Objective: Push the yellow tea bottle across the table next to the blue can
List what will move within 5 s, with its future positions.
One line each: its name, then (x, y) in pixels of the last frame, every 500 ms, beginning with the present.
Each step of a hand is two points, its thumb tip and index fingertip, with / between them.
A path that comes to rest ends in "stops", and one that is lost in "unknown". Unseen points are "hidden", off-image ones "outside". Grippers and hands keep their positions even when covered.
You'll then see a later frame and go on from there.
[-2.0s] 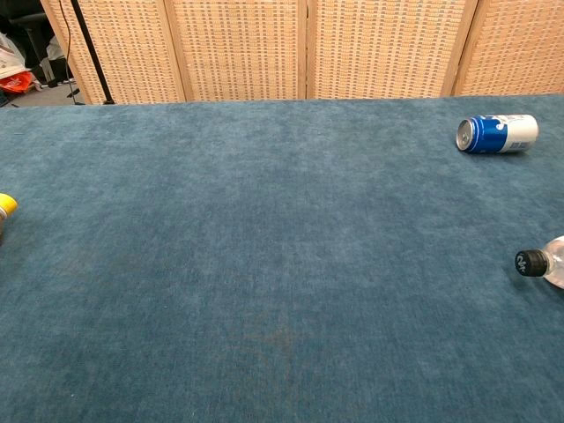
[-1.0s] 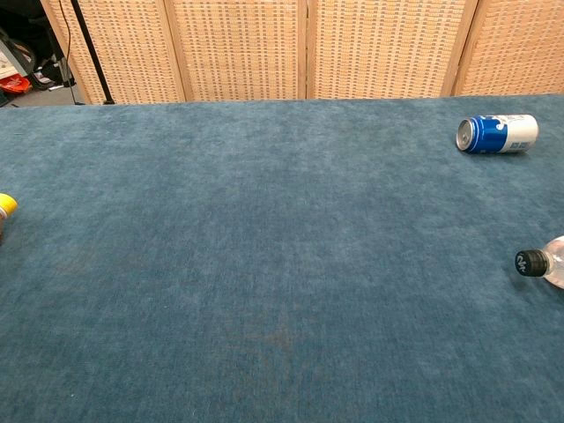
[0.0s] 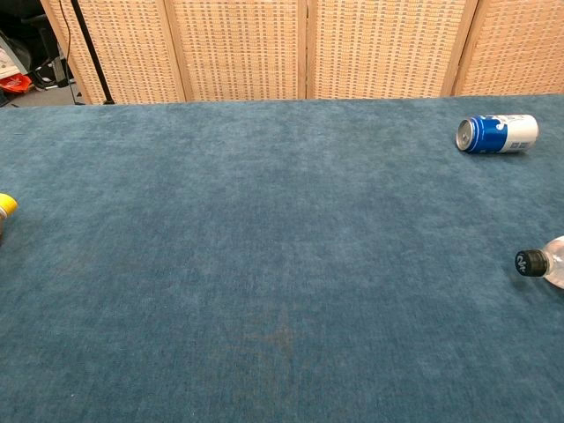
yellow tea bottle: (4, 213) (9, 231) (24, 252) (78, 236) (120, 226) (163, 212) (201, 203) (211, 202) (211, 202) (211, 202) (231, 207)
left robot hand: outside outside outside (17, 206)/(59, 177) (66, 193)/(102, 168) (118, 180)/(150, 158) (152, 182)/(189, 158) (177, 169)/(211, 137) (112, 145)/(126, 108) (158, 161)/(162, 132) (204, 169)/(207, 139)

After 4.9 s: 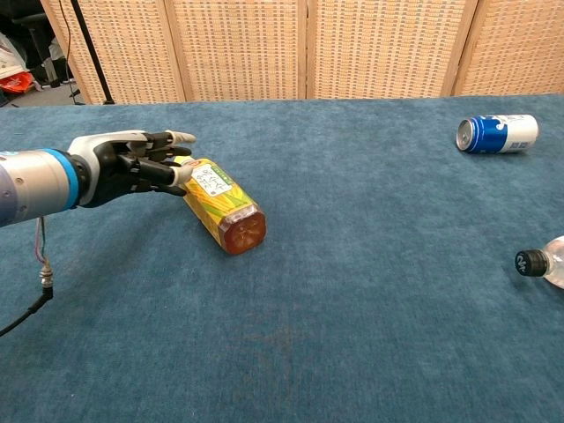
yellow tea bottle: (221, 205) (270, 212) (298, 216) (311, 219) (308, 220) (308, 220) (308, 220) (308, 220) (308, 220) (308, 220) (325, 218)
left robot hand: (191, 168)/(196, 138) (253, 174)/(254, 141) (289, 171)/(287, 137) (248, 132)/(251, 95) outside outside outside outside outside outside outside
right robot hand: outside outside outside outside outside (539, 12)/(459, 81) (403, 104)/(346, 158) (257, 169)/(232, 205) (225, 186)/(219, 212) (258, 201)/(254, 224) (302, 205)/(300, 225)

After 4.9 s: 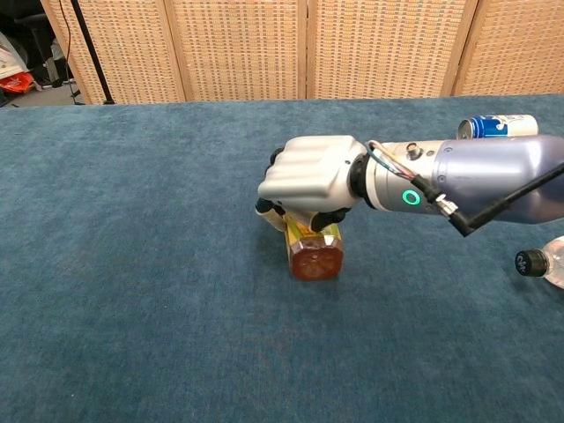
yellow tea bottle: (311, 220) (380, 210) (420, 205) (423, 205) (423, 205) (427, 203) (475, 193) (514, 188) (527, 180) (535, 172) (535, 172)
right robot hand: (287, 209)/(284, 229) (359, 191)/(364, 207) (408, 180)/(418, 191) (381, 162)/(389, 181) (379, 178)/(379, 197) (395, 197)/(388, 212) (454, 187)/(453, 201) (505, 188)/(505, 202) (538, 188)/(535, 203) (560, 172)/(552, 189) (560, 129)/(537, 151)

